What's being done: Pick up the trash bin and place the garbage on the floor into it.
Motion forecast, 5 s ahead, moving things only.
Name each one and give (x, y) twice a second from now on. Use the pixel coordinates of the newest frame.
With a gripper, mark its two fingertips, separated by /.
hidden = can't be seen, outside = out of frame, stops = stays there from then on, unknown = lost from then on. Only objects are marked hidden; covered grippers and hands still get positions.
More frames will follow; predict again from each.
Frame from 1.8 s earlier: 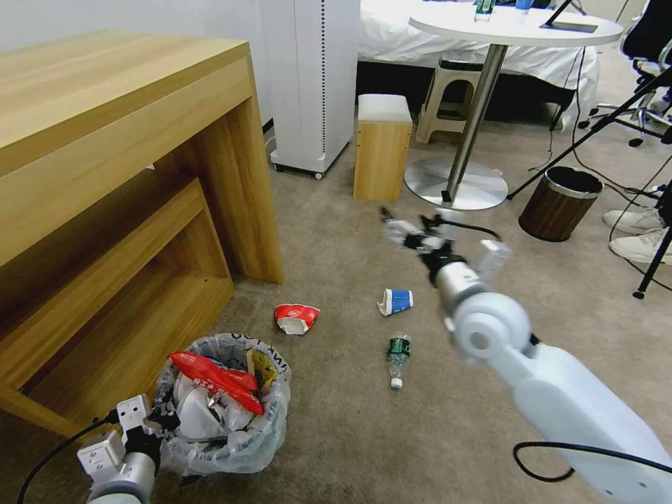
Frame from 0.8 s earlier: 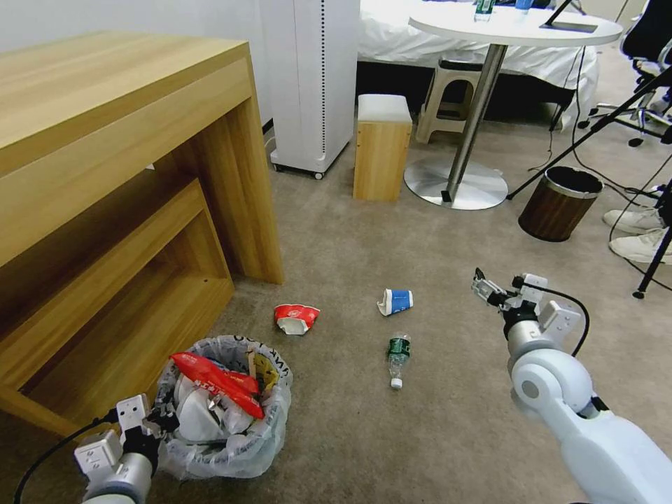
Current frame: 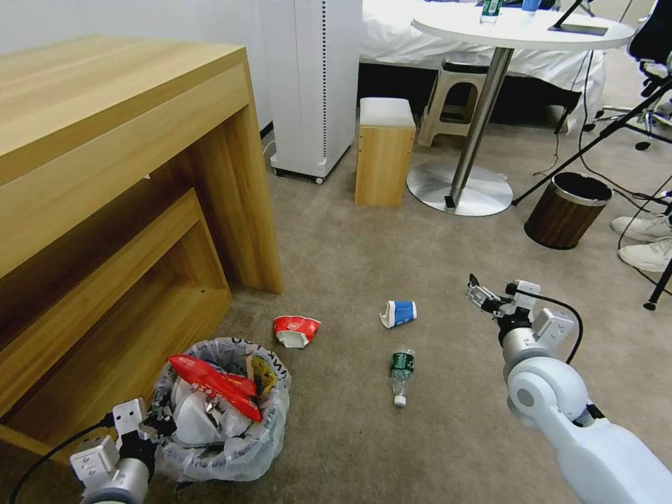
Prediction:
plastic bottle with green label: (402, 375) (403, 384) (403, 386) (403, 386) (403, 386) (403, 386) (403, 386) (404, 379) (403, 351) (345, 349) (288, 347)
robot's right gripper: (515, 288)/(473, 275) (509, 287)/(466, 275) (503, 294)/(461, 281) (476, 350)/(440, 332) (432, 373)/(400, 358) (417, 386)/(385, 371) (416, 392)/(385, 380) (409, 393)/(394, 388) (415, 333)/(411, 332) (348, 260)/(343, 263) (269, 322)/(265, 328)

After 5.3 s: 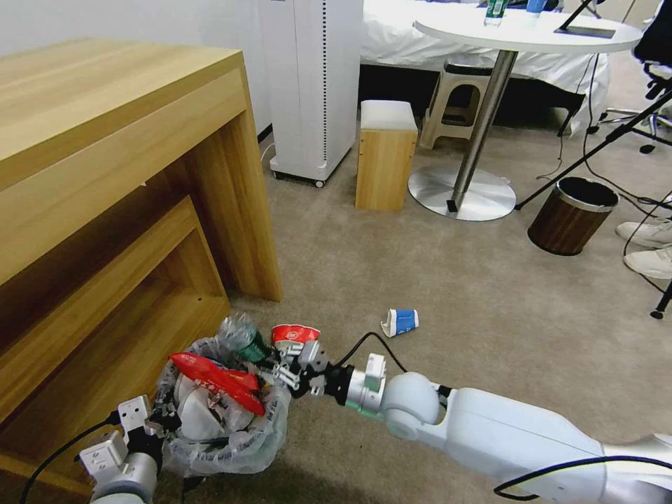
trash bin with plastic liner: (222, 406) (218, 412) (224, 408) (230, 415) (230, 418) (229, 421) (229, 424) (228, 422) (234, 410) (234, 416) (233, 421)
plastic bottle with green label: (253, 345) (245, 370) (236, 370) (232, 381) (236, 388) (239, 396) (253, 405) (252, 403) (247, 390) (247, 402) (252, 405)
robot's left gripper: (171, 395)/(172, 394) (171, 398)/(171, 397) (173, 397)/(174, 397) (176, 401)/(177, 401) (176, 402)/(176, 402) (174, 407)/(175, 406) (176, 407)/(177, 407) stops
robot's right gripper: (251, 359)/(248, 364) (248, 375)/(246, 380) (235, 374)/(233, 380) (236, 385)/(234, 391) (240, 376)/(234, 391) (248, 356)/(230, 397) (253, 364)/(230, 413) (252, 357)/(224, 401) (240, 341)/(212, 385) (232, 354)/(204, 403) (224, 326)/(190, 373)

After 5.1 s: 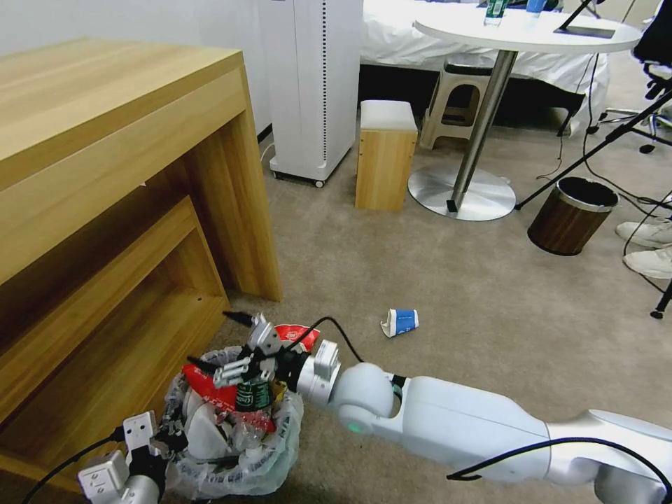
trash bin with plastic liner: (233, 422) (233, 425) (233, 428) (231, 435) (228, 435) (225, 435) stops
plastic bottle with green label: (253, 405) (252, 411) (252, 412) (251, 419) (248, 419) (245, 419) (245, 419) (245, 419) (244, 420) stops
crushed red paper bowl: (295, 339) (295, 339) (295, 339) (295, 339) (295, 339) (295, 342) (294, 354) (292, 366) (291, 376) (291, 388) (291, 391)
robot's left gripper: (179, 410)/(180, 410) (176, 412)/(177, 412) (178, 412)/(179, 412) (178, 419)/(178, 419) (172, 417)/(173, 417) (170, 417)/(170, 417) (171, 417)/(172, 417) (170, 418)/(171, 418) (169, 419)/(170, 418) (168, 421)/(169, 421) (166, 423)/(167, 423)
robot's right gripper: (226, 317)/(191, 362) (314, 242)/(277, 268) (401, 219)/(362, 232) (501, 254)/(456, 254) (505, 259)/(459, 259) (498, 262)/(456, 262) (491, 261)/(451, 262) (485, 260)/(445, 261) (481, 260)/(440, 261) (477, 259)/(436, 261) (472, 258)/(430, 261)

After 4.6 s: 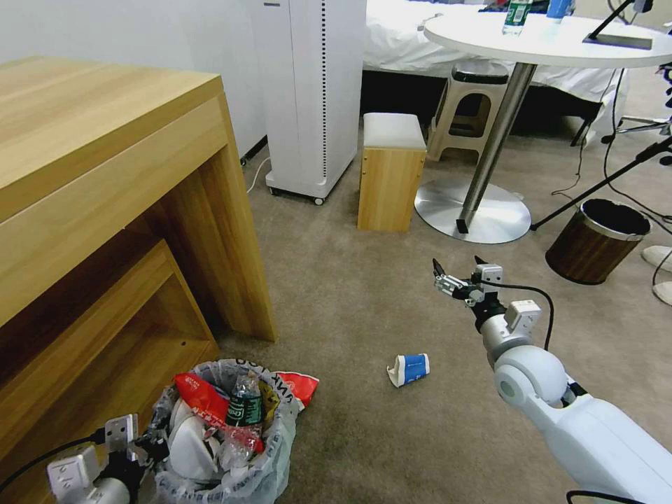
trash bin with plastic liner: (223, 436) (220, 436) (204, 434) (195, 433) (192, 435) (193, 434) (199, 433) (205, 432) (206, 425) stops
plastic bottle with green label: (243, 422) (240, 423) (225, 416) (214, 415) (212, 416) (213, 416) (220, 414) (226, 413) (227, 406) (225, 403) (226, 400)
robot's left gripper: (167, 422)/(168, 422) (166, 423)/(166, 423) (147, 421)/(148, 421) (136, 424)/(136, 423) (135, 426)/(136, 426) (139, 422)/(140, 422) (150, 420)/(151, 420) (149, 421)/(150, 421) (149, 416)/(150, 416) (149, 413)/(150, 412) (150, 410)/(151, 410)
robot's right gripper: (475, 258)/(433, 261) (472, 258)/(430, 261) (472, 258)/(430, 261) (471, 259)/(429, 262) (459, 264)/(418, 271) (409, 280)/(379, 305) (395, 309)/(379, 342) (347, 341)/(337, 375) (326, 352)/(319, 386) (292, 372)/(285, 409) (300, 383)/(293, 419)

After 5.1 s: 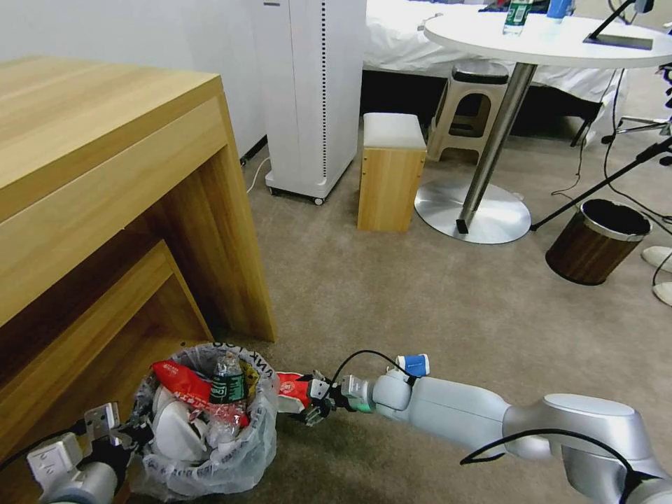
crushed red paper bowl: (291, 391) (291, 391) (292, 392) (294, 391) (301, 366) (313, 314) (254, 349) (195, 385) (186, 394) (193, 392) (199, 394)
robot's left gripper: (150, 409)/(151, 409) (151, 410)/(152, 410) (154, 409)/(155, 409) (156, 407)/(157, 407) (155, 406)/(156, 405) (161, 403)/(162, 403) (162, 395)/(163, 395) (159, 400)/(159, 400) stops
robot's right gripper: (298, 381)/(291, 417) (297, 389)/(292, 413) (297, 394)/(294, 407) (304, 401)/(303, 403) (334, 363)/(334, 364) (326, 324)/(325, 325) (238, 373)/(237, 375) (216, 394)/(216, 396) (218, 396)/(218, 398) (221, 397)/(221, 398) (233, 375)/(222, 402)

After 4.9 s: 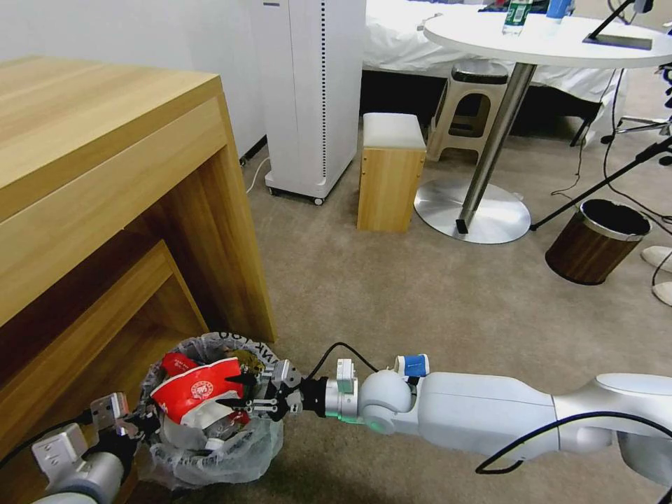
trash bin with plastic liner: (212, 411) (211, 415) (214, 419) (216, 420) stops
plastic bottle with green label: (224, 409) (223, 413) (225, 420) (227, 421) stops
crushed red paper bowl: (198, 393) (202, 398) (205, 403) (207, 404) (210, 405) stops
robot's right gripper: (230, 380)/(221, 403) (244, 342)/(222, 389) (306, 270)/(277, 299) (393, 233)/(359, 249) (483, 225)/(442, 227) (507, 247)/(464, 247) (508, 250)/(465, 249) (507, 249)/(465, 247) (508, 252)/(467, 251) (508, 254)/(467, 252) (490, 269)/(453, 262)

